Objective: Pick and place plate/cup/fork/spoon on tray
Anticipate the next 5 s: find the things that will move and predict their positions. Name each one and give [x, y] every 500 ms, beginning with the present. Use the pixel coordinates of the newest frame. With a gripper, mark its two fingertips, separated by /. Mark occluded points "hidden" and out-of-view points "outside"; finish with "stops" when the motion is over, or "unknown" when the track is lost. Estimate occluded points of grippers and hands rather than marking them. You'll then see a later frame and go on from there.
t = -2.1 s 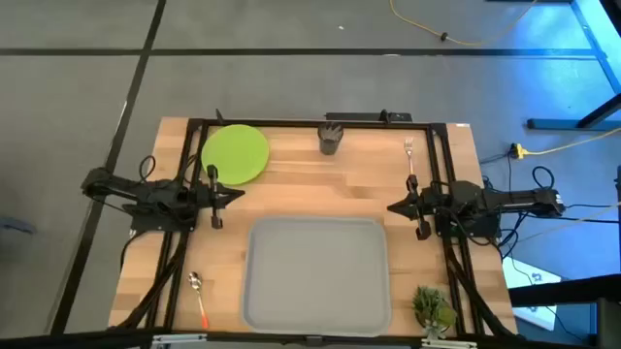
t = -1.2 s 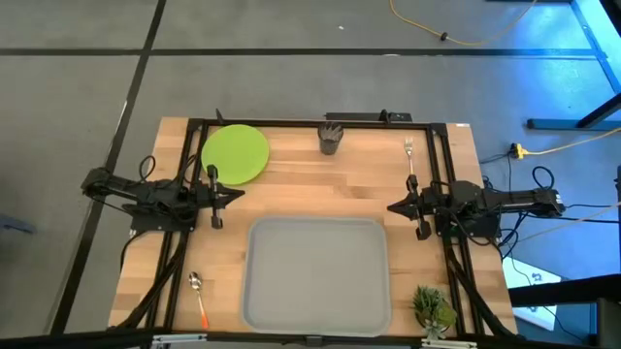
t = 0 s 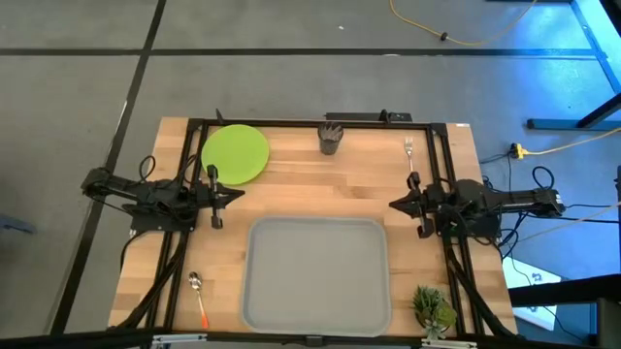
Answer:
gray tray: [316, 275] [316, 275] [316, 275] [316, 275] [316, 275] [316, 275] [316, 275] [316, 275] [316, 274] [316, 267] [314, 248]
robot's left gripper: [244, 193]/[244, 193] [243, 187]/[243, 187] [236, 180]/[236, 180] stops
robot's right gripper: [390, 204]/[390, 203] [394, 186]/[394, 186] [380, 181]/[380, 181] [354, 162]/[355, 160] [343, 158]/[344, 155] [335, 185]/[334, 182] [331, 211]/[330, 208] [322, 227]/[322, 226] [318, 229]/[318, 228] [317, 220]/[317, 220] [314, 201]/[314, 201]

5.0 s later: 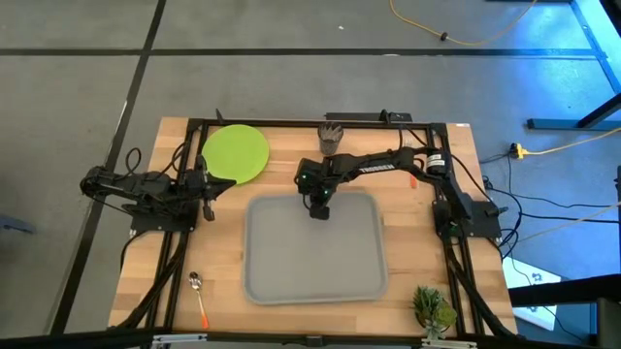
gray tray: [314, 248] [311, 236] stops
robot's left gripper: [236, 182]/[236, 182] [236, 182]/[236, 182] [236, 182]/[236, 182] [235, 176]/[235, 176] [225, 170]/[225, 170] stops
robot's right gripper: [314, 201]/[314, 201] [314, 193]/[314, 193] [316, 183]/[316, 182] [316, 158]/[319, 152] [322, 150]/[325, 143] [324, 151]/[324, 143] [324, 146]/[325, 138] [325, 146]/[327, 139] [325, 148]/[327, 141] [328, 145]/[329, 139] [331, 144]/[331, 143]

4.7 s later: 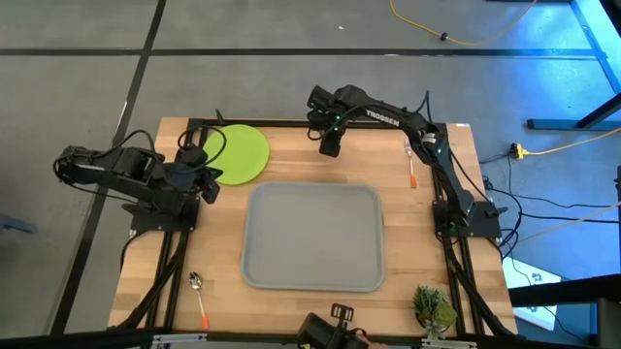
robot's left gripper: [224, 173]/[224, 173] [224, 173]/[224, 173] [224, 173]/[224, 173] [225, 173]/[225, 173] [225, 173]/[225, 173] [225, 173]/[225, 173] [225, 173]/[225, 173] [226, 179]/[226, 179] [226, 187]/[226, 187] [228, 195]/[229, 196] [232, 183]/[234, 186]
robot's right gripper: [329, 143]/[329, 140] [335, 150]/[335, 149] [331, 166]/[331, 165] [347, 184]/[347, 184] [357, 206]/[357, 205] [354, 211]/[354, 209] [351, 211]/[352, 207] [342, 203]/[343, 198] [331, 171]/[332, 166] [331, 167]/[331, 161] [333, 155]/[334, 149]

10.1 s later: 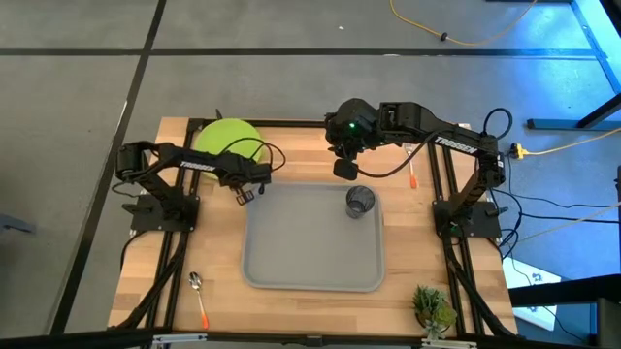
green plate: [228, 149] [242, 154] [258, 167] [272, 185] [281, 200] [289, 216] [296, 231] [298, 235] stops
robot's left gripper: [236, 179]/[236, 179] [248, 177]/[248, 177] [258, 189]/[258, 189] [264, 211]/[264, 211] [283, 233]/[283, 233] [293, 259]/[293, 259] [301, 273]/[301, 273] [276, 244]/[276, 244] [257, 239]/[257, 239] [256, 242]/[256, 242] [267, 244]/[267, 244]
robot's right gripper: [329, 149]/[330, 144] [329, 149]/[330, 144] [331, 147]/[331, 142] [334, 137]/[335, 131] [335, 137]/[336, 131] [335, 138]/[336, 132] [335, 141]/[335, 135] [335, 141]/[336, 136] [335, 143]/[336, 137] [333, 154]/[333, 149] [333, 157]/[332, 151]

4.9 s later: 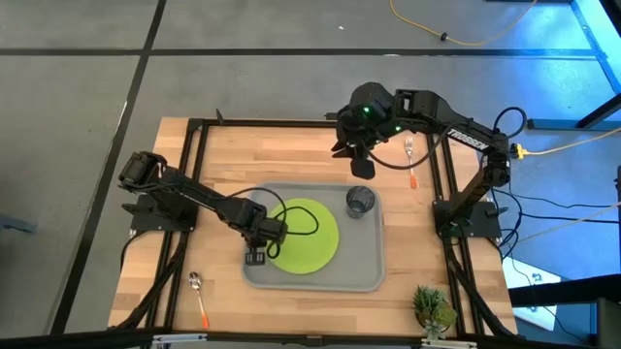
robot's left gripper: [263, 243]/[263, 243] [264, 239]/[264, 239] [260, 235]/[260, 235] [270, 238]/[270, 238] [260, 233]/[260, 233] [235, 251]/[235, 251] [203, 283]/[203, 283] [190, 298]/[194, 299] [191, 304]/[195, 305] [196, 299]/[199, 301] [190, 273]/[192, 276]
robot's right gripper: [333, 157]/[332, 151] [333, 157]/[332, 152] [333, 157]/[332, 152] [333, 157]/[332, 152] [342, 161]/[341, 155] [364, 161]/[364, 155] [357, 164]/[357, 159] [350, 162]/[351, 156] [348, 161]/[349, 155] stops

